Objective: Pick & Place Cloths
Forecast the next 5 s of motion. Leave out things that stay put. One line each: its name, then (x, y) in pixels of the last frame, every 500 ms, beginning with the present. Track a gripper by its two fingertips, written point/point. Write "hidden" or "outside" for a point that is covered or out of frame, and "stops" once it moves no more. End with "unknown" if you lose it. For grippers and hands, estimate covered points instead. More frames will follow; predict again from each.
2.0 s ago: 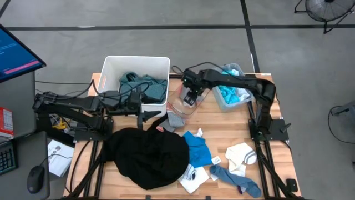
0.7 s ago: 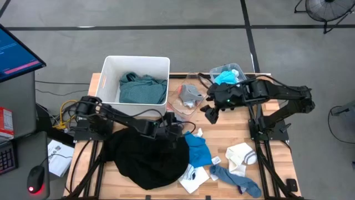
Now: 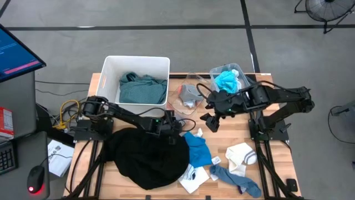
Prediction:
gray sock with pink patches: (173, 122) (174, 121) (174, 119) (174, 115) (178, 99) (183, 83) (183, 90) (182, 99) (182, 101) (182, 103) (182, 104)
robot's left gripper: (179, 122)/(179, 127) (180, 125)/(180, 125) (174, 111)/(174, 111) (171, 110)/(171, 110) (169, 110)/(169, 110) (166, 105)/(167, 109) (159, 103)/(160, 107) (154, 99)/(155, 103) stops
robot's right gripper: (201, 118)/(205, 108) (202, 123)/(206, 112) (190, 127)/(192, 114) (171, 121)/(173, 109) (167, 114)/(168, 113) (182, 82)/(182, 82) (185, 90)/(185, 90) (184, 101)/(184, 100) (184, 102)/(188, 94) (180, 92)/(181, 91) (176, 103)/(176, 103)

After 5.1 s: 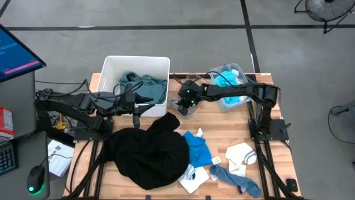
white sock with gray stripes: (240, 158) (240, 158) (240, 158) (240, 158) (240, 158) (241, 161) (220, 138) (200, 96) (194, 82) (191, 90) (192, 91)
robot's left gripper: (154, 100)/(155, 104) (154, 100)/(155, 104) (159, 104)/(160, 108) (161, 107)/(162, 111) stops
robot's right gripper: (177, 104)/(177, 104) (183, 98)/(183, 98) (205, 114)/(205, 114) (234, 149)/(236, 145) (233, 160)/(241, 152) (239, 159)/(242, 157) (217, 141)/(217, 141) (204, 76)/(204, 76) (194, 80)/(194, 80) (193, 94)/(194, 93) (200, 94)/(206, 87)

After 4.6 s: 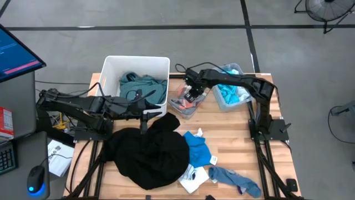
slate blue sock: (236, 180) (236, 180) (236, 180) (236, 180) (235, 181) (227, 151) (228, 141) (228, 141) (225, 136) (211, 113) (197, 90)
gray sock with purple toe: (232, 181) (232, 181) (232, 181) (232, 181) (231, 181) (221, 149) (220, 139) (219, 139) (218, 139) stops
robot's right gripper: (193, 94)/(195, 92) (208, 101)/(214, 94) (223, 155)/(229, 147) (229, 179)/(233, 170) (229, 175)/(230, 174) (220, 144)/(220, 144) (214, 141)/(215, 133) (210, 145)/(208, 134) (207, 138)/(207, 137) (206, 96)/(206, 96) (194, 68)/(194, 68)

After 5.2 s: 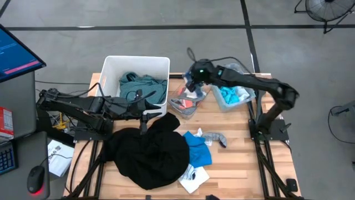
slate blue sock: (191, 81) (194, 84) (196, 87) (197, 89) stops
gray sock with purple toe: (215, 138) (215, 138) (215, 138) (214, 135) (205, 119) (197, 103) (192, 93) (191, 95) (189, 97) (192, 99) (192, 100)
robot's right gripper: (190, 74)/(190, 74) (192, 89)/(192, 89) (196, 91)/(200, 84) (210, 134)/(213, 125) (217, 141)/(220, 133) (210, 129)/(210, 129) (191, 87)/(191, 87) (190, 96)/(190, 96) (189, 100)/(191, 93) (175, 99)/(175, 98) (175, 107)/(175, 107)

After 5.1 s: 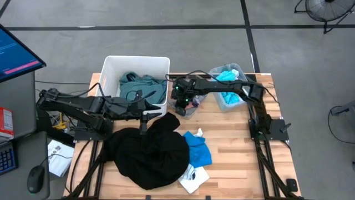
bright blue cloth: (196, 150) (196, 150) (196, 150) (196, 150) (196, 150) (196, 150) (196, 150) (196, 150) (196, 150) (195, 148) (199, 132)
pale blue striped sock: (187, 172) (187, 172) (187, 172) (187, 172) (187, 172) (187, 172) (187, 172) (187, 172) (187, 172) (189, 170) (193, 166)
robot's right gripper: (176, 108)/(176, 108) (177, 107)/(177, 107) (189, 94)/(189, 94) (194, 106)/(194, 106) (197, 84)/(197, 84) (198, 97)/(198, 97) (200, 92)/(200, 92) (208, 130)/(209, 124) (201, 156)/(200, 146) (203, 155)/(203, 153) (206, 143)/(206, 143)

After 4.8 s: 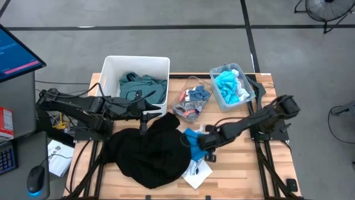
bright blue cloth: (196, 144) (204, 113) (212, 91) (219, 85) (225, 79) (229, 83) stops
white garment: (197, 160) (199, 159) (200, 158) (200, 158) (200, 158) (200, 158) (200, 158) (200, 158) (199, 158) (199, 159) (203, 148)
pale blue striped sock: (191, 167) (194, 163) (196, 161) (196, 161) (196, 161) (196, 161) (196, 161) (196, 161) (196, 162) (196, 163) (198, 156)
robot's right gripper: (204, 147)/(204, 147) (209, 125)/(210, 124) (234, 75)/(234, 75) (247, 74)/(247, 74) (233, 80)/(233, 80) (227, 88)/(228, 88) (223, 85)/(229, 84) (218, 111)/(224, 108) (201, 135)/(209, 132) (200, 142)/(202, 142) (202, 118)/(203, 118)

